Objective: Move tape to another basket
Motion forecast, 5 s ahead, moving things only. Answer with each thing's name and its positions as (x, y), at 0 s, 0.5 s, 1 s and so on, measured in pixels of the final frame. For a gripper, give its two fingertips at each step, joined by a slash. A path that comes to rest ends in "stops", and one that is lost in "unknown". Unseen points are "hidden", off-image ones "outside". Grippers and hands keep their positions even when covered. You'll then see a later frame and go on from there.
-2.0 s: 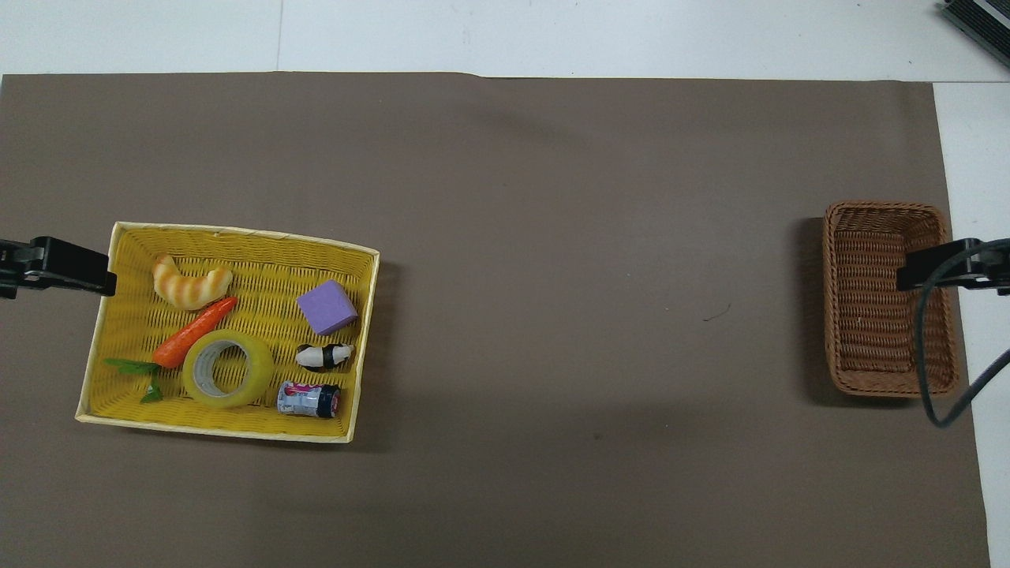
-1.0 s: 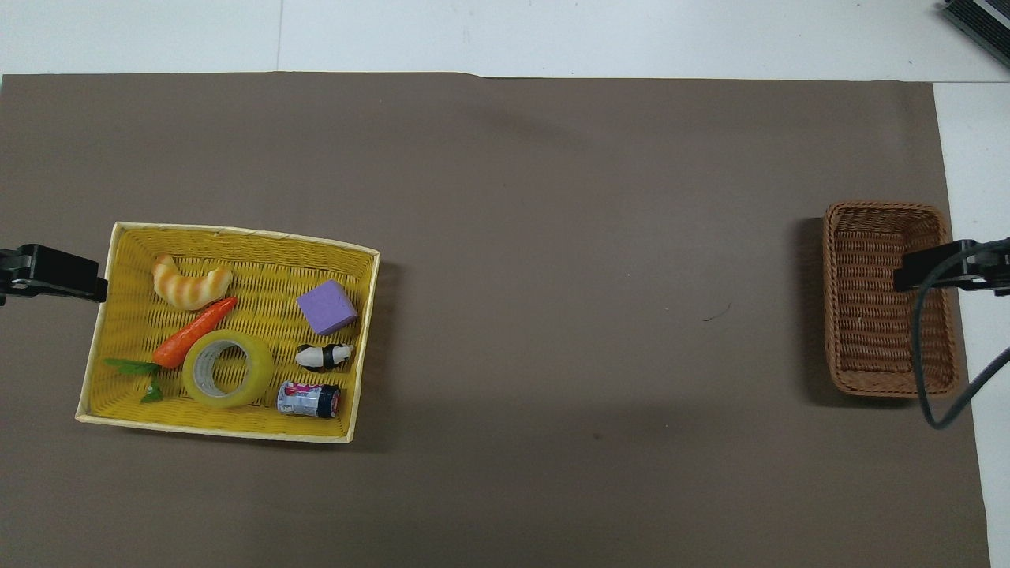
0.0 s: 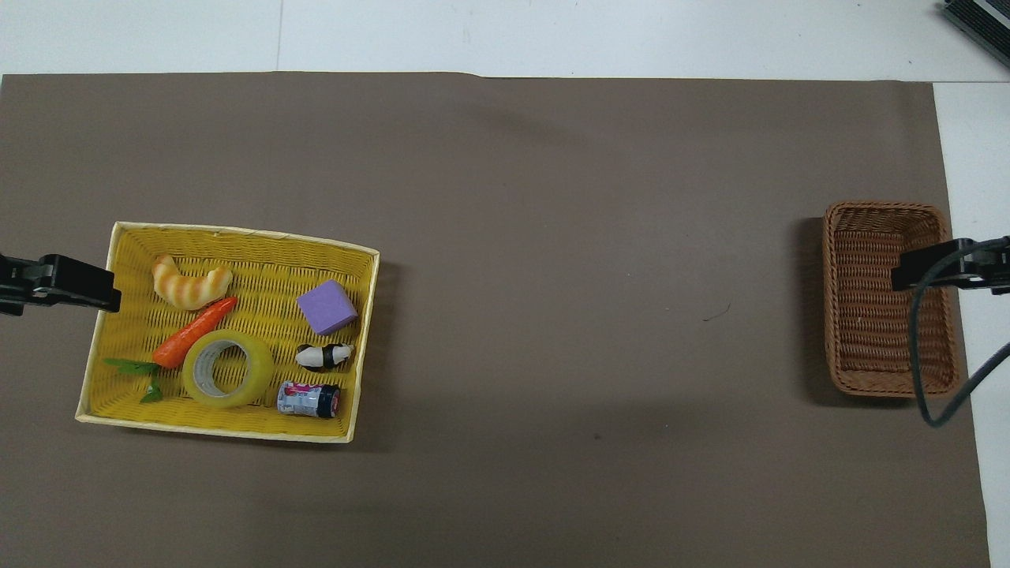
yellow tape roll: (229, 369) (229, 369) (229, 369) (229, 369) (229, 369) (230, 369) (230, 366) (215, 348) (234, 325) (341, 331) (376, 333)
robot's left gripper: (108, 299)/(16, 304) (139, 300)/(58, 303) (173, 313)/(102, 313) (205, 334)/(142, 332) (219, 361)/(162, 359) (212, 366)/(197, 367) (208, 361)/(198, 361) (189, 333)/(181, 334) (221, 322)/(215, 322) (328, 325)/(322, 324) (398, 323)/(391, 323)
robot's right gripper: (993, 282)/(900, 278) (993, 282)/(900, 278) (993, 282)/(900, 279) (993, 282)/(900, 279) (992, 283)/(899, 279) (992, 283)/(899, 279) (992, 283)/(899, 279) (990, 283)/(897, 279) (938, 288)/(855, 284) (818, 299)/(744, 290) (682, 333)/(613, 324)

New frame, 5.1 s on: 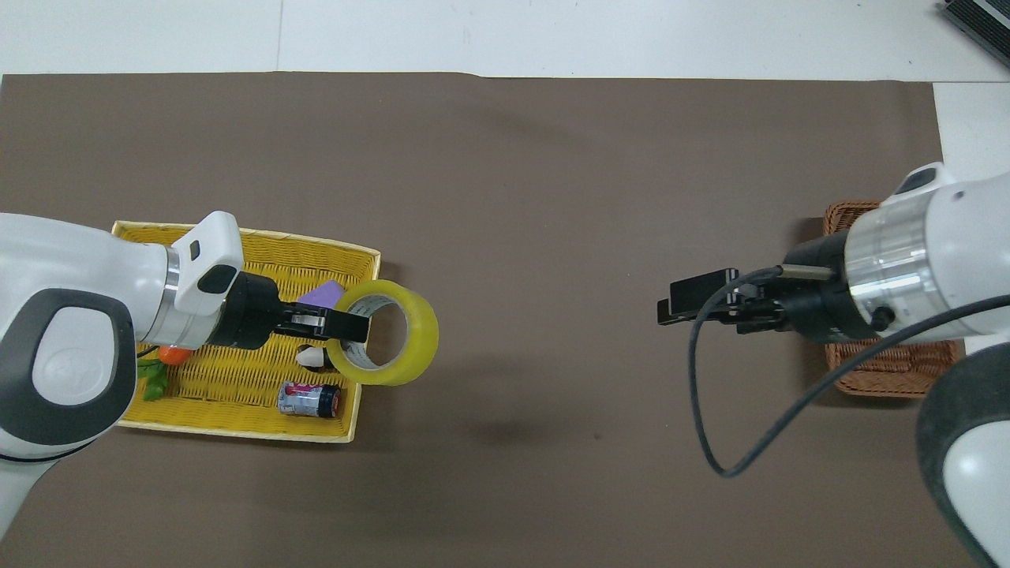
yellow tape roll: (382, 333) (472, 329) (523, 334) (531, 331) (538, 330) (545, 332) (547, 335) (699, 311) (880, 283) (922, 275) (902, 275)
robot's left gripper: (413, 322)/(406, 322) (488, 337)/(480, 338) (501, 333)/(493, 334) (511, 326)/(502, 327) (517, 325)/(507, 326) (527, 330)/(468, 335) (430, 286)/(373, 300) (268, 245)/(198, 257) (127, 243)/(39, 257) (78, 239)/outside (84, 246)/outside
robot's right gripper: (662, 335)/(593, 327) (613, 332)/(548, 320) (606, 340)/(542, 331) (606, 340)/(543, 336) (577, 341)/(559, 340) (574, 342)/(572, 342) (619, 322)/(617, 322) (815, 304)/(813, 304) (942, 289)/(941, 289) (922, 288)/(921, 288) (905, 276)/(904, 276)

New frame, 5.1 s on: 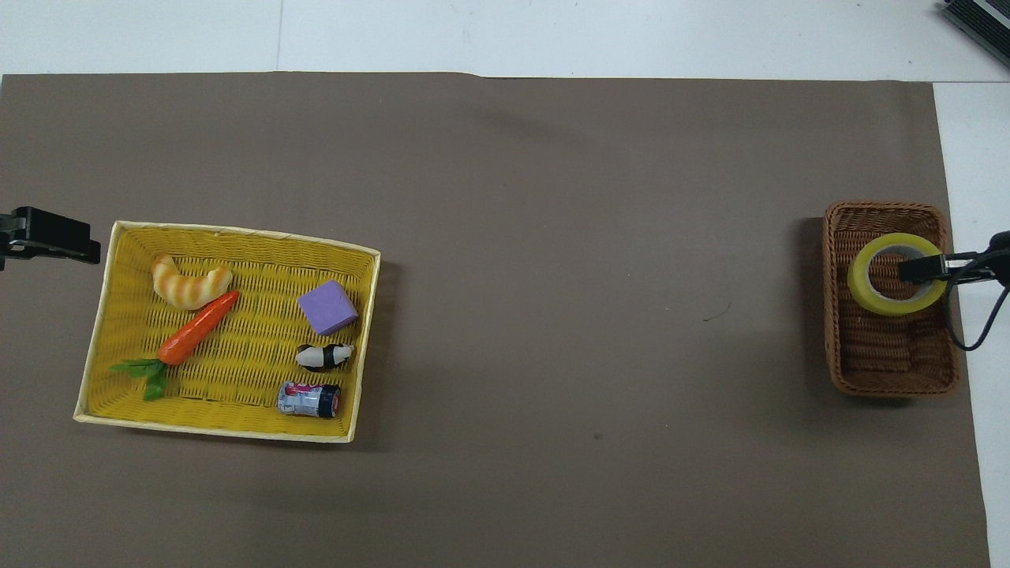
yellow tape roll: (898, 275) (890, 295) (887, 297) stops
robot's left gripper: (86, 256)/outside (77, 276)/outside stops
robot's right gripper: (900, 278)/(898, 278) (895, 294)/(893, 294) (895, 296)/(883, 297) (915, 287)/(880, 291) (920, 237)/(880, 249) (915, 213)/(863, 221) (874, 209)/(810, 205) (862, 230)/(784, 218) (981, 273)/(884, 257) (992, 300)/(895, 281) (987, 306)/(892, 288)

